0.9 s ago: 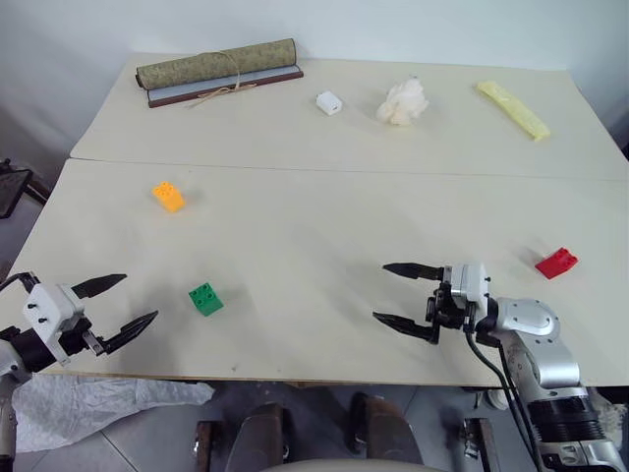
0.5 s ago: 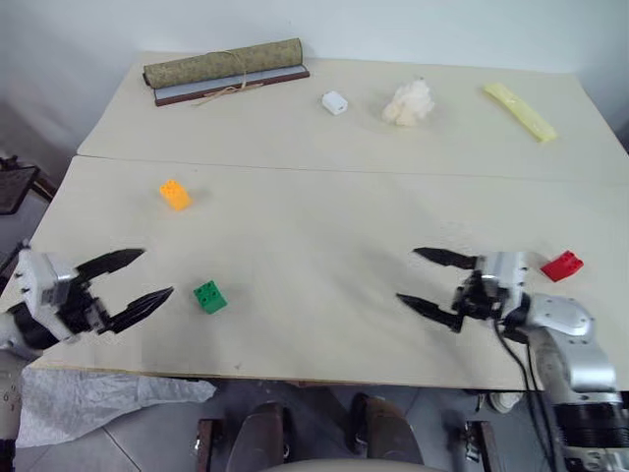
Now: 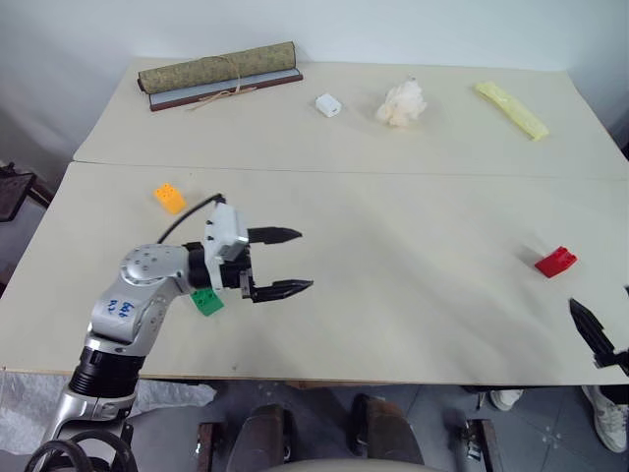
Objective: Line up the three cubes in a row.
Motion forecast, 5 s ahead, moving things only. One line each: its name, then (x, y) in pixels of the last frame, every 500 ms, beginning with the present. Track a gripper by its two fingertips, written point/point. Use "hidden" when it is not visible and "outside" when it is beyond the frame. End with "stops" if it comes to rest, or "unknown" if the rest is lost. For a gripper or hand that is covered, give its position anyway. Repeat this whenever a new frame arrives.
red toy brick: (556, 262) (550, 256) (553, 257) (467, 240) (387, 230) (388, 241) (386, 243) (383, 243) (390, 245) stops
green toy brick: (206, 300) (204, 303) (205, 303) (202, 304) (200, 305) (198, 306) (194, 306) (192, 309) (205, 288) (276, 253) (318, 242)
yellow-orange toy brick: (170, 199) (164, 203) (166, 201) (162, 202) (158, 202) (154, 203) (152, 204) (147, 206) (158, 202) stops
left gripper: (302, 235)/(313, 282) (311, 255)/(319, 300) (317, 253)/(326, 302) (300, 249)/(310, 297) (281, 246)/(292, 293) (245, 241)/(263, 284) (109, 300)/(142, 331) (152, 295)/(179, 327) (203, 271)/(224, 298) (277, 244)/(288, 265) (325, 229)/(327, 256)
right gripper: (626, 287)/(570, 299) (612, 242)/(566, 262) (559, 241)/(530, 264) (461, 228)/(448, 251) (376, 221)/(377, 243) (386, 209)/(387, 245) (389, 243)/(392, 293) (407, 255)/(410, 304) (425, 265)/(426, 313) (451, 267)/(439, 311) (466, 265)/(443, 303)

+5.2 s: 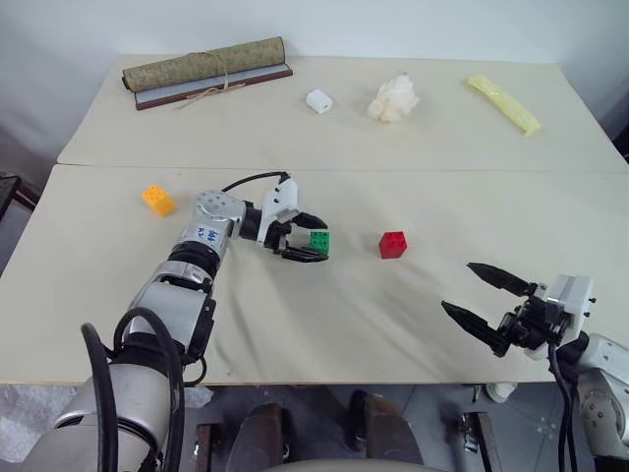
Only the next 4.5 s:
yellow-orange toy brick: (158, 200) (148, 206) (155, 203) (160, 200) (165, 198) (175, 197) (201, 205) (257, 246) (256, 244) (249, 245)
left gripper: (328, 227)/(328, 258) (176, 251)/(207, 280) (134, 262)/(169, 274) (142, 230)/(173, 236) (150, 198)/(177, 198) (162, 197)/(185, 195) (189, 202)/(207, 204) (254, 232)/(255, 255) (240, 231)/(244, 260) (181, 249)/(191, 289)
right gripper: (467, 265)/(441, 302) (399, 224)/(381, 269) (389, 225)/(375, 271) (387, 228)/(375, 275) (385, 231)/(375, 278) (388, 234)/(376, 279) (399, 239)/(385, 283) (438, 255)/(421, 298) (447, 262)/(429, 305) (445, 240)/(437, 286)

